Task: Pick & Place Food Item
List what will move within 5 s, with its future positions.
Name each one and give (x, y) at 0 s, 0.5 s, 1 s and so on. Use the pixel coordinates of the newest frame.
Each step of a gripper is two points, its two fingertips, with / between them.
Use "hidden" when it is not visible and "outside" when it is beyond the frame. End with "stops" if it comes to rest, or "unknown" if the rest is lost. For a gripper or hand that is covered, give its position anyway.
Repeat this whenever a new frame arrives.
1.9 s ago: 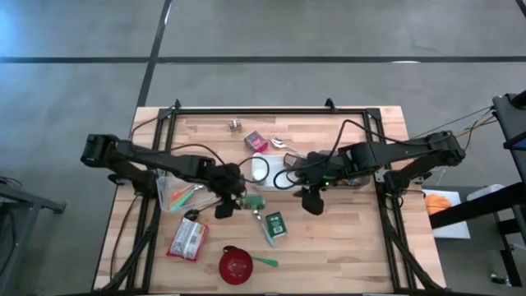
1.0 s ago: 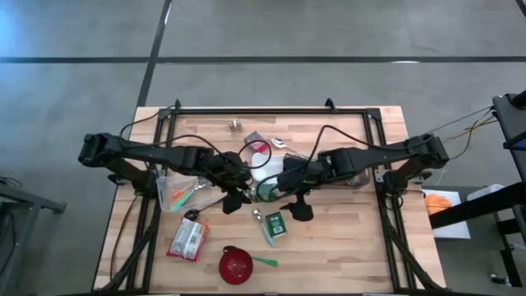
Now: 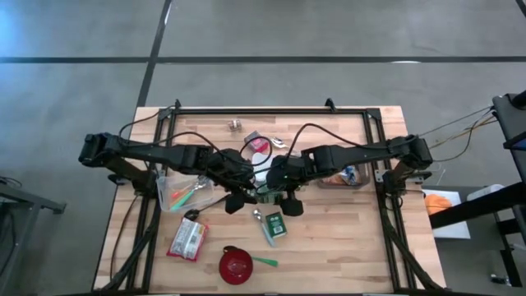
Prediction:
green spice bottle: (267, 194) (267, 194) (268, 194) (267, 193) (268, 193) (272, 181) (276, 170) stops
robot's left gripper: (256, 192)/(256, 202) (256, 193)/(256, 202) (256, 193)/(256, 202) (255, 191)/(255, 201) (256, 189)/(256, 202) (252, 173)/(255, 189) (262, 157)/(264, 176) (269, 158)/(269, 178) (271, 165)/(268, 181) (271, 169)/(268, 179) (270, 167)/(269, 176)
robot's right gripper: (274, 204)/(272, 185) (274, 205)/(272, 193) (275, 209)/(272, 192) (274, 206)/(272, 194) (273, 205)/(272, 194) (272, 191)/(274, 181) (284, 181)/(286, 171) (282, 184)/(283, 173) (281, 184)/(282, 174) (280, 185)/(281, 174) (280, 189)/(281, 170)

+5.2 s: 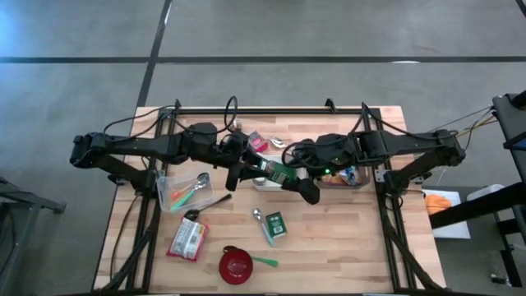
green spice bottle: (276, 172) (271, 164) (266, 157) (263, 157) (261, 158) (259, 161) (256, 165) (254, 169) stops
robot's left gripper: (270, 164)/(269, 173) (263, 152)/(265, 159) (258, 149)/(262, 157) (259, 145)/(262, 154) (257, 148)/(259, 157) (256, 155)/(256, 164) (255, 163)/(254, 173) (255, 166)/(254, 175) (255, 165)/(254, 177) (254, 163)/(254, 178) (251, 158)/(255, 173)
robot's right gripper: (281, 187)/(284, 169) (306, 169)/(314, 154) (311, 169)/(320, 154) (313, 170)/(322, 155) (313, 172)/(321, 156) (312, 173)/(320, 158) (312, 173)/(320, 158) (312, 173)/(320, 158) (312, 174)/(320, 158) (311, 166)/(321, 152) (309, 153)/(318, 139)

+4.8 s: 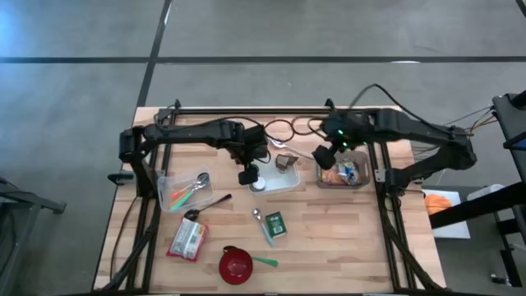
robot's left gripper: (252, 161)/(255, 176) (247, 156)/(252, 171) (233, 157)/(241, 168) stops
robot's right gripper: (313, 154)/(324, 141) (307, 152)/(313, 138) (306, 152)/(310, 141) (305, 156)/(308, 150) (302, 155)/(303, 153) (292, 146)/(293, 144) (299, 146)/(300, 144) (304, 160)/(308, 153) (307, 154)/(308, 152) (304, 157)/(306, 154) (303, 156)/(306, 150)

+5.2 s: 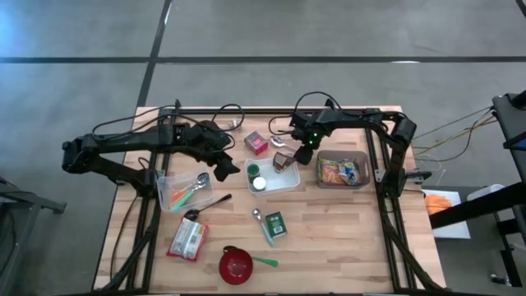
silver metal spoon: (290, 148) (291, 146) (290, 145) (290, 144) (289, 145) (289, 145) (289, 146) (290, 146) (291, 145) (286, 133) (273, 132)
robot's left gripper: (232, 160)/(239, 171) (232, 160)/(239, 171) (232, 162)/(239, 173) (232, 164)/(239, 175) (232, 164)/(239, 175) (232, 164)/(239, 175) (232, 164)/(239, 175) (232, 166)/(239, 177) (232, 166)/(240, 176) (245, 151)/(253, 158) (252, 130)/(258, 134)
robot's right gripper: (304, 156)/(307, 152) (307, 155)/(308, 153) (308, 153)/(308, 153) (299, 152)/(301, 150) (290, 154)/(294, 149) (281, 150)/(285, 145) (287, 149)/(291, 144) (292, 151)/(293, 150) (294, 149)/(294, 149) (290, 138)/(290, 137) (274, 125)/(274, 125)

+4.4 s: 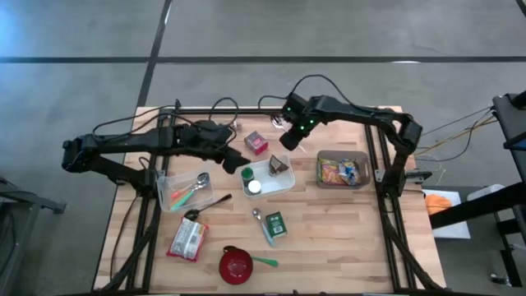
silver metal spoon: (288, 133) (275, 132) (262, 130) (256, 129) (253, 131) (248, 134) (222, 141) (195, 169) (191, 185) stops
robot's left gripper: (241, 154)/(250, 162) (251, 132)/(258, 136) (255, 126)/(260, 131) (256, 126)/(260, 130) (258, 130)/(258, 130) (253, 133)/(253, 133) (226, 141)/(226, 141) (201, 168)/(202, 168) (190, 188)/(190, 188) (188, 198)/(188, 198) (191, 190)/(191, 190)
robot's right gripper: (291, 139)/(291, 139) (277, 126)/(277, 126) (264, 133)/(264, 133) (258, 139)/(258, 139) (258, 139)/(258, 139) (257, 139)/(258, 139) (256, 145)/(257, 141) (257, 151)/(258, 141) (261, 156)/(263, 145) (261, 159)/(264, 148) (262, 162)/(264, 151)

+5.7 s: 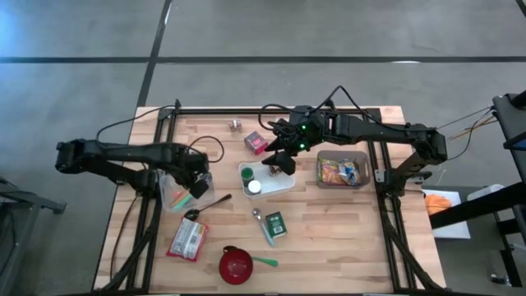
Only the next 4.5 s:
robot's left gripper: (192, 185)/(192, 185) (193, 191)/(193, 191) (192, 193)/(192, 193) (190, 194)/(193, 196) (190, 195)/(197, 201) (195, 188)/(203, 195) (196, 207)/(197, 210) (183, 218)/(183, 218) (173, 218)/(173, 218) (171, 213)/(171, 213)

